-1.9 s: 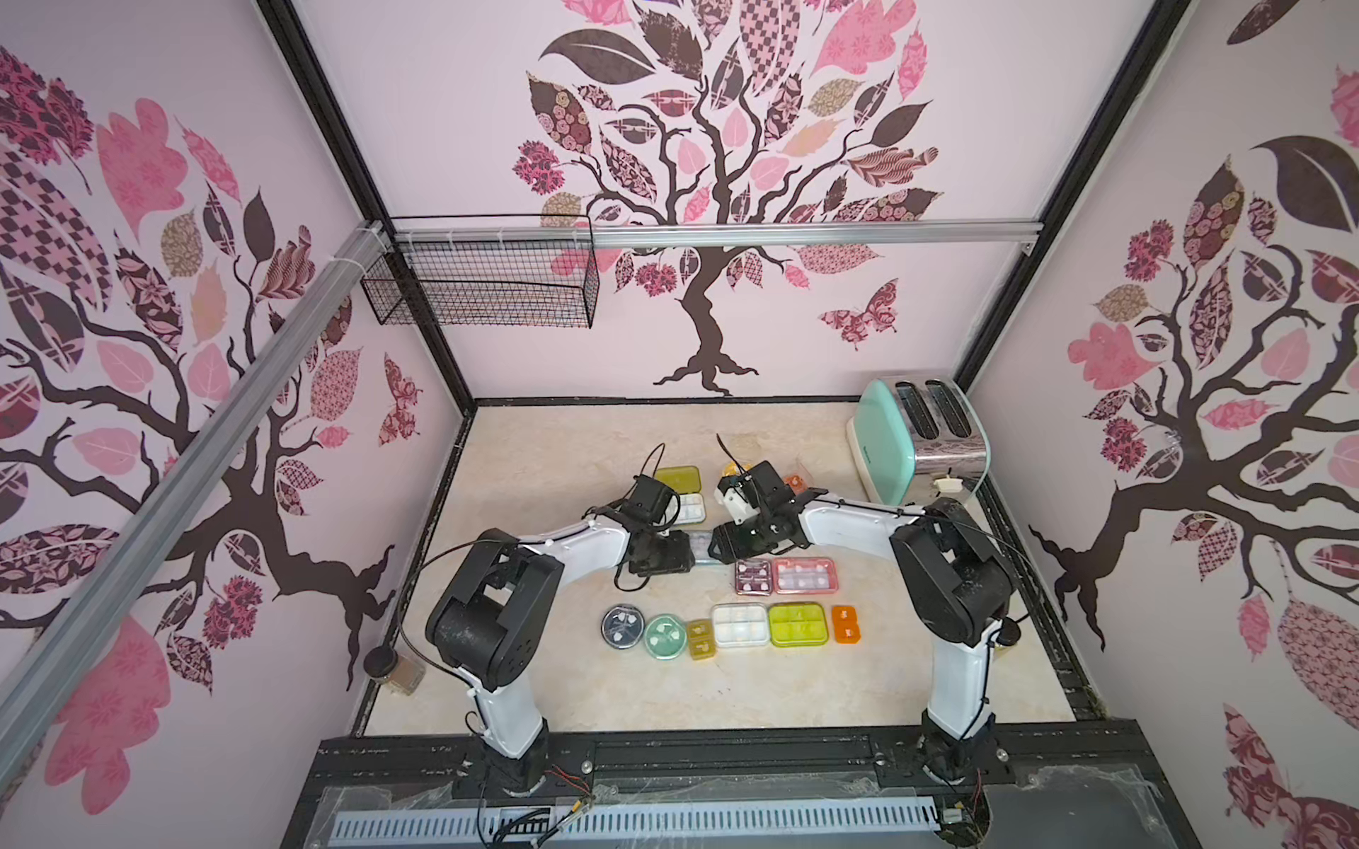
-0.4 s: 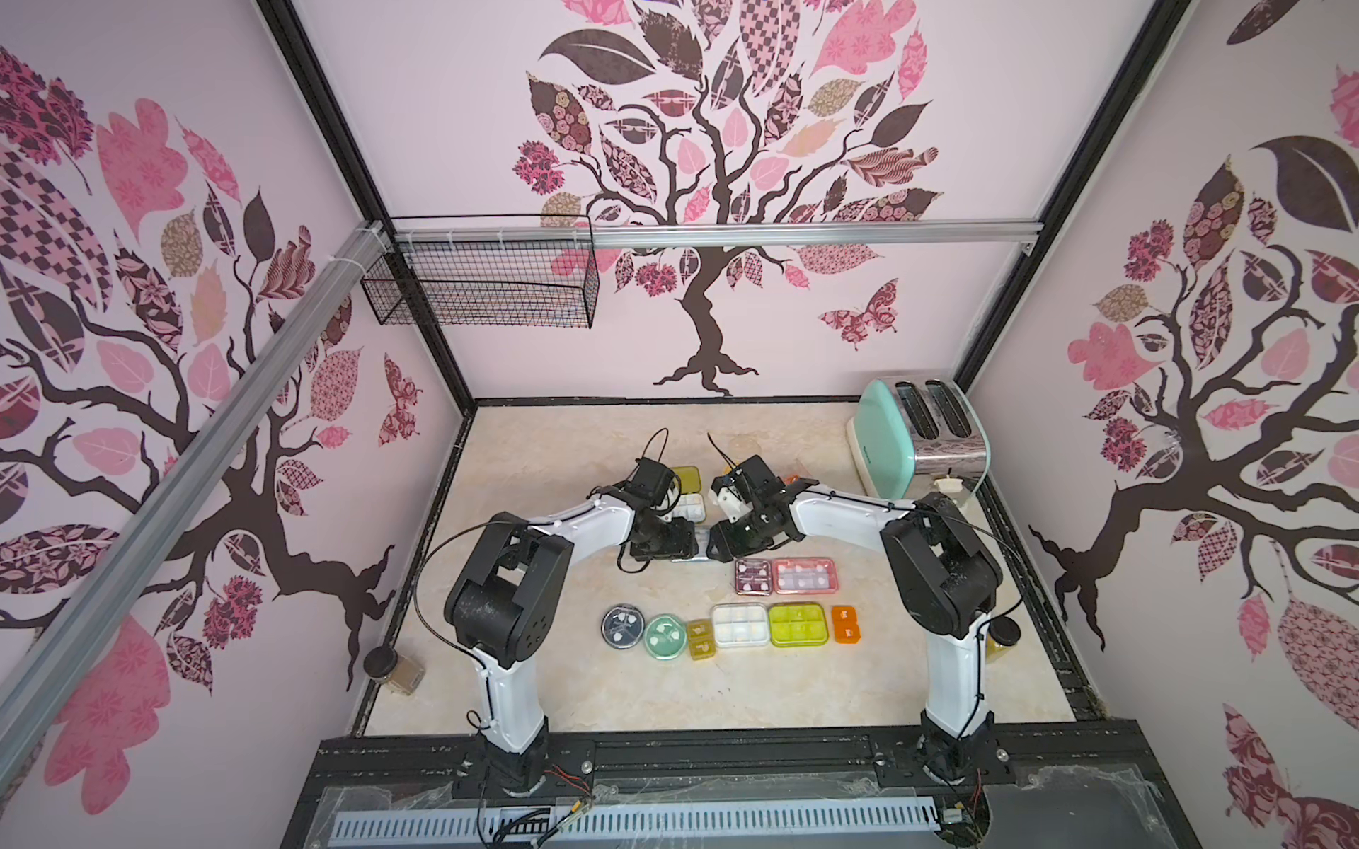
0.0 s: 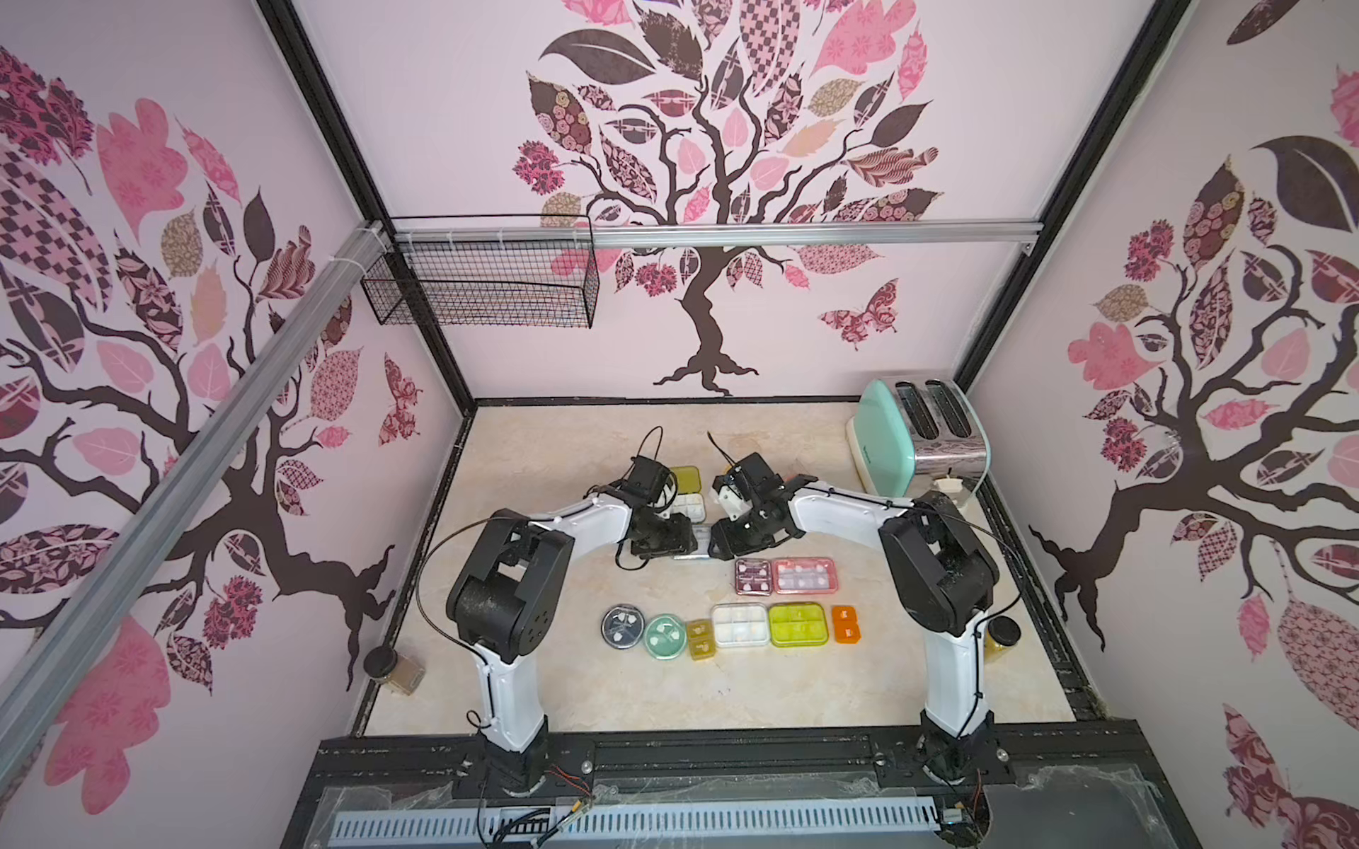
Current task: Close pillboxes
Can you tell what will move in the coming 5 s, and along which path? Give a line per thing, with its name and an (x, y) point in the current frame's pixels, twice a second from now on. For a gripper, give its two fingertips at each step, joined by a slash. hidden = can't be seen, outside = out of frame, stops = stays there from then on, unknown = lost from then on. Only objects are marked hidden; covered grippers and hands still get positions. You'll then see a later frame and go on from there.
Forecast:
blue-grey rectangular pillbox: (699, 541) (699, 541) (699, 541) (699, 541) (701, 552) (704, 571) stops
white pillbox with lime-green lid: (679, 495) (679, 495) (679, 495) (679, 495) (679, 495) (679, 495) (679, 495) (679, 495) (677, 502) (679, 514) (684, 526)
robot's left gripper: (671, 552)/(695, 549) (658, 549)/(685, 546) (656, 523)/(678, 518) (660, 526)/(681, 522) (671, 545)/(691, 542) (673, 573)/(693, 570) (649, 514)/(671, 510) (646, 507)/(663, 504) (646, 516)/(655, 516) (651, 540)/(657, 541) (642, 524)/(660, 525)
robot's right gripper: (708, 551)/(727, 545) (715, 542)/(737, 534) (712, 516)/(728, 512) (705, 517)/(721, 514) (702, 531)/(717, 527) (709, 555)/(724, 551) (700, 514)/(723, 506) (691, 487)/(712, 479) (695, 485)/(716, 476) (699, 495)/(719, 487) (699, 507)/(725, 497)

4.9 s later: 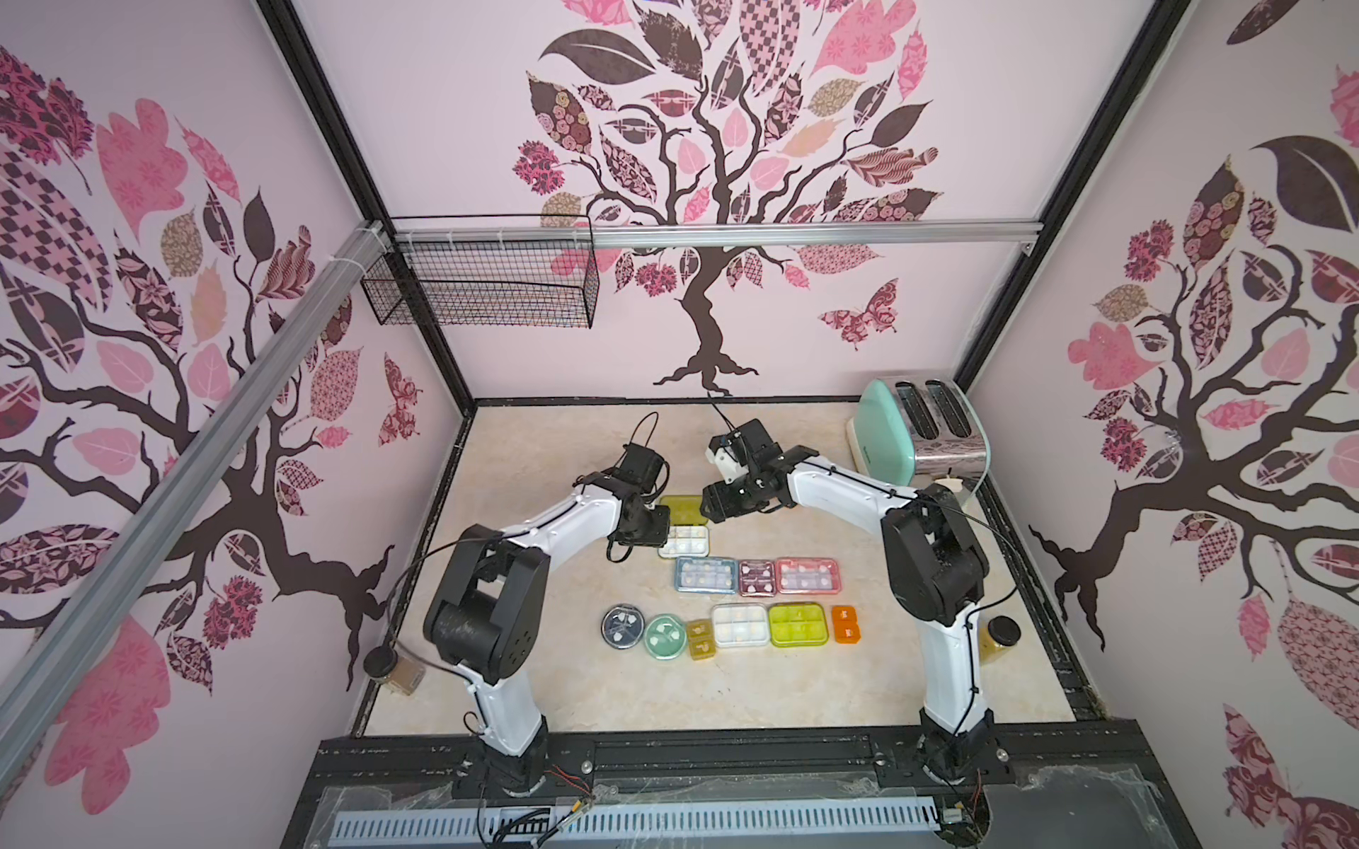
robot's left gripper: (644, 535)/(662, 536) (640, 570)/(657, 569) (646, 574)/(661, 573) (652, 561)/(664, 559) (653, 558)/(666, 557) (655, 557)/(666, 556) (655, 557)/(666, 555) (645, 571)/(669, 569) (638, 543)/(668, 538) stops
robot's right gripper: (702, 507)/(727, 498) (684, 493)/(712, 482) (678, 500)/(704, 491) (677, 499)/(700, 491) (677, 499)/(700, 491) (673, 493)/(695, 485) (673, 504)/(692, 497) (683, 511)/(705, 506) (686, 518)/(707, 515) (686, 524)/(705, 521) (686, 529)/(701, 526)

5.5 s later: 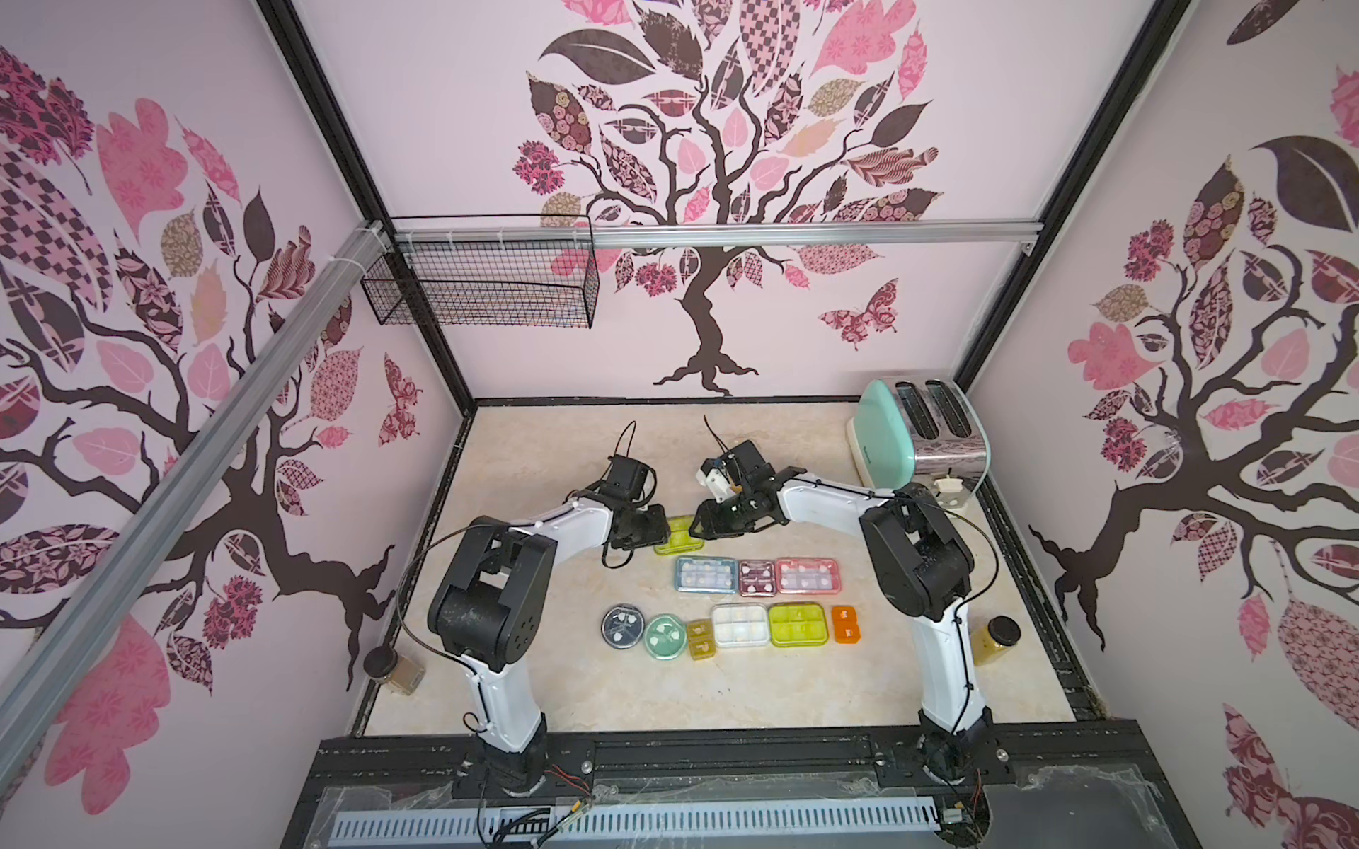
white pillbox with lime-green lid: (677, 535) (677, 535) (655, 542) (636, 545) (631, 556) (637, 572) (644, 579) stops
robot's left gripper: (648, 536)/(668, 533) (645, 535)/(667, 532) (618, 538)/(648, 534) (610, 516)/(638, 511) (610, 528)/(635, 524) (614, 549)/(637, 544) (626, 548)/(650, 543) (649, 477)/(674, 473) (682, 471)/(711, 468) (693, 472)/(719, 468) (705, 476)/(725, 471)
robot's right gripper: (688, 530)/(701, 528) (686, 534)/(701, 531) (668, 542)/(682, 538) (648, 550)/(663, 544) (691, 518)/(708, 514) (690, 524)/(706, 520) (697, 518)/(714, 513) (756, 494)/(774, 494) (768, 533)/(807, 533) (777, 537)/(813, 543) (773, 548)/(807, 554)

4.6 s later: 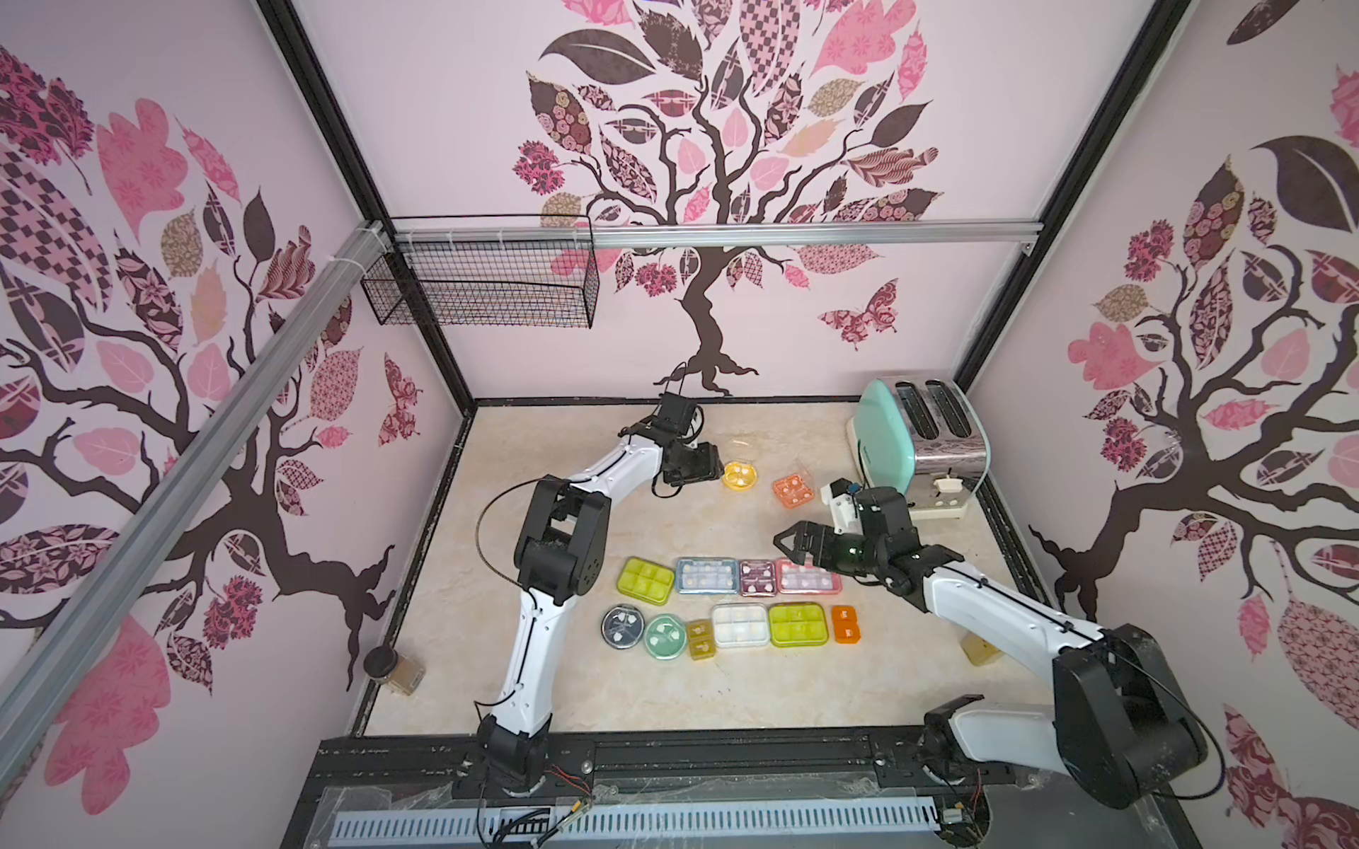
round yellow pillbox: (739, 471) (739, 471) (739, 471) (737, 469) (720, 480) (709, 501) (695, 515) stops
robot's left gripper: (696, 474)/(720, 469) (708, 468)/(726, 464) (712, 474)/(723, 471) (711, 476)/(721, 474) (700, 488)/(706, 487) (687, 505)/(693, 505) (668, 521)/(677, 521) (650, 516)/(672, 514) (664, 543)/(681, 541) stops
robot's right gripper: (776, 540)/(811, 546) (774, 548)/(807, 554) (775, 550)/(809, 554) (777, 552)/(812, 556) (776, 553)/(811, 557) (776, 555)/(811, 559) (774, 549)/(811, 554) (741, 502)/(772, 498) (707, 467)/(723, 461) (696, 470)/(705, 468) (694, 475)/(701, 474)

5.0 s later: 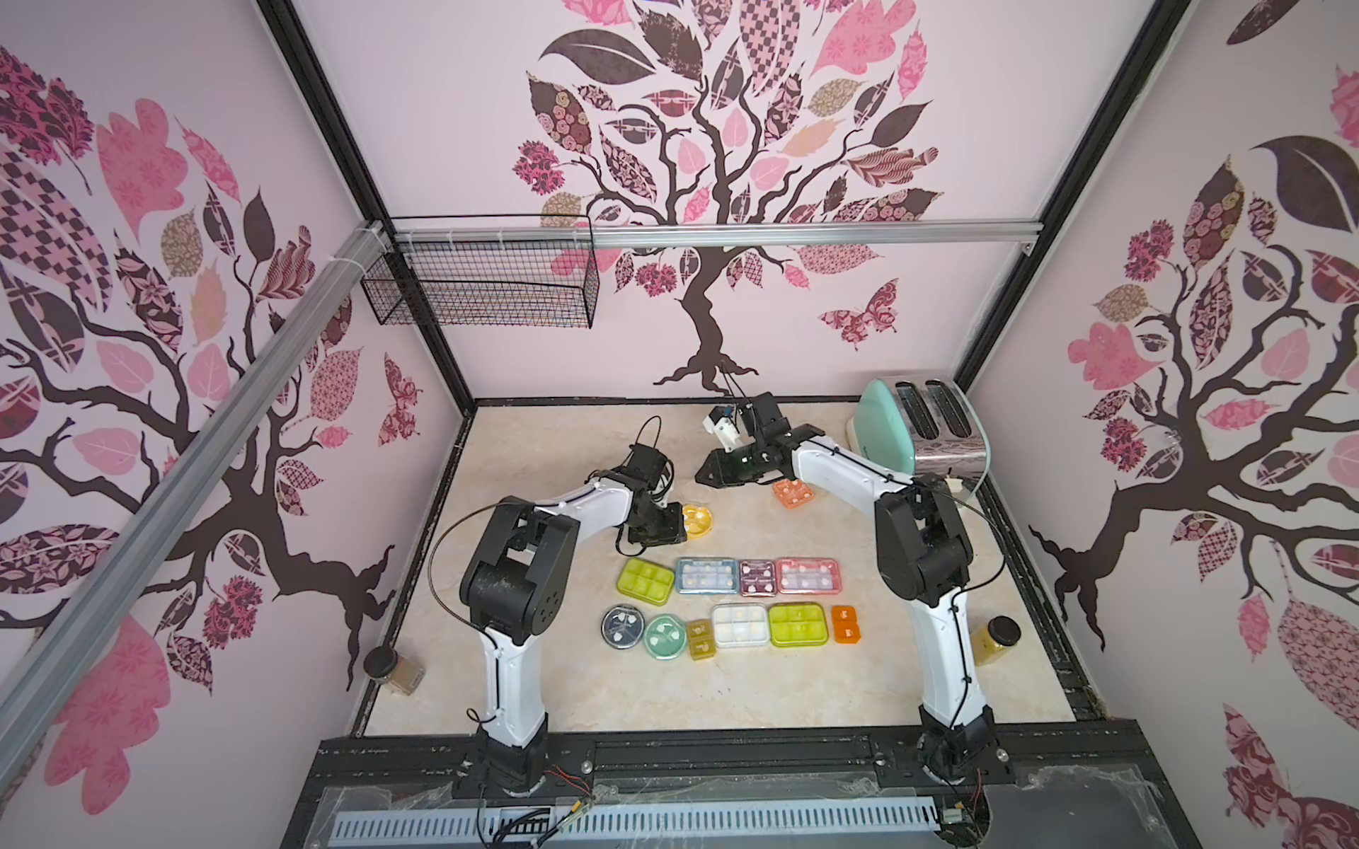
robot's left gripper: (670, 539)/(685, 537) (671, 539)/(685, 538) (670, 539)/(684, 538) (659, 533)/(677, 531) (653, 499)/(686, 494) (658, 509)/(680, 505) (659, 518)/(677, 515) (667, 516)/(677, 514) (669, 517)/(677, 515) (666, 541)/(676, 539) (651, 545)/(666, 542)
robot's right gripper: (694, 475)/(701, 474) (691, 484)/(697, 483) (687, 498)/(692, 497) (685, 503)/(696, 501) (693, 503)/(718, 500) (692, 510)/(715, 508) (688, 517)/(710, 514) (688, 518)/(706, 515) (689, 516)/(705, 512) (681, 520)/(700, 514) (675, 520)/(698, 513)

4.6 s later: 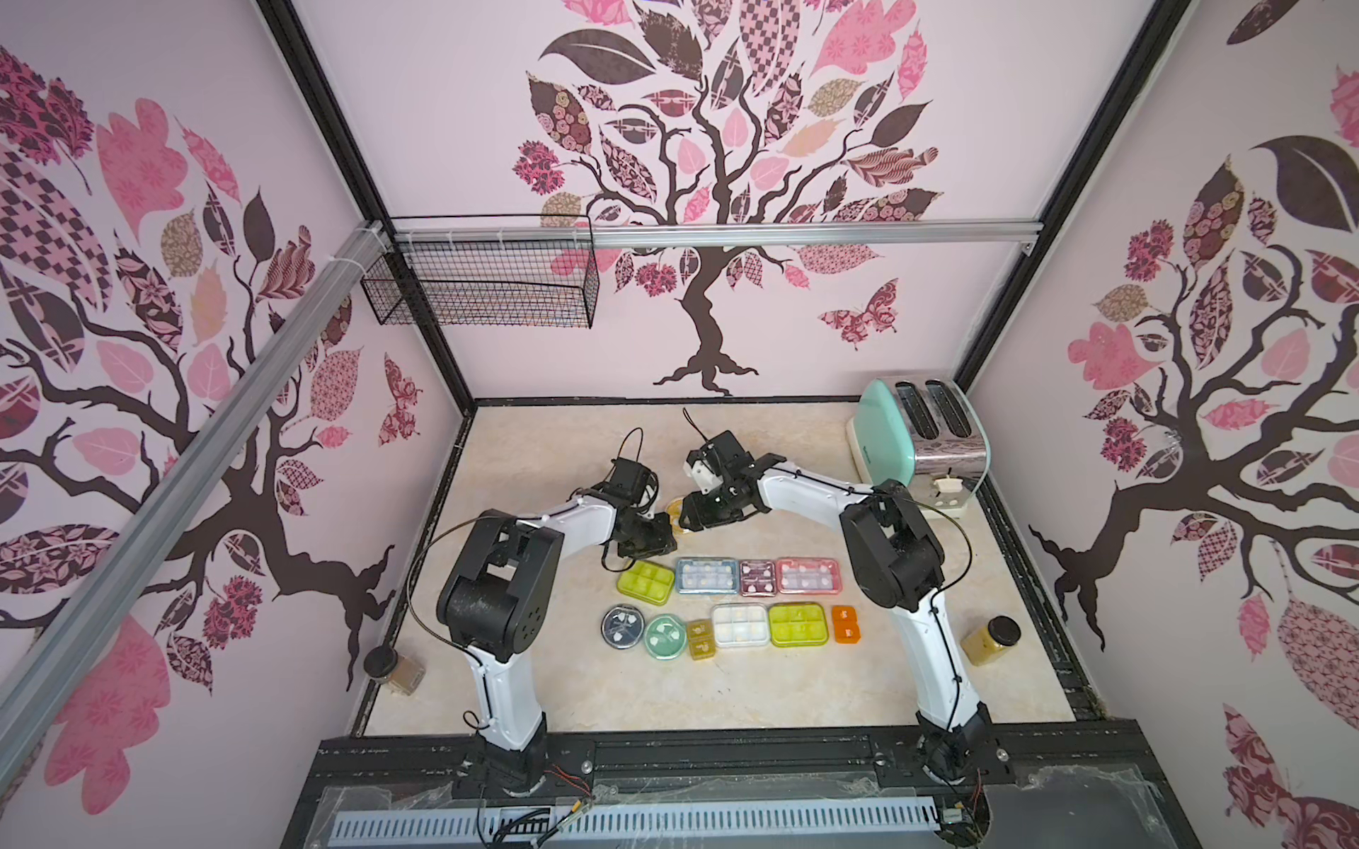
orange pillbox with clear lid: hidden hidden hidden (792, 490) (792, 490) (793, 489) (794, 487) (784, 489) (756, 497) (718, 509) (735, 520)
robot's left gripper: (663, 549)/(674, 547) (652, 538)/(667, 535) (674, 499)/(692, 497) (721, 468)/(740, 470) (752, 466)/(771, 469) (772, 474)/(790, 479) (769, 480)/(781, 482) (771, 483)/(775, 484) (724, 494)/(728, 495) (697, 516)/(701, 516) (713, 525)/(721, 526)
robot's right gripper: (678, 521)/(697, 515) (677, 519)/(700, 512) (736, 504)/(760, 501) (789, 532)/(812, 537) (808, 536)/(832, 543) (812, 543)/(836, 551) stops

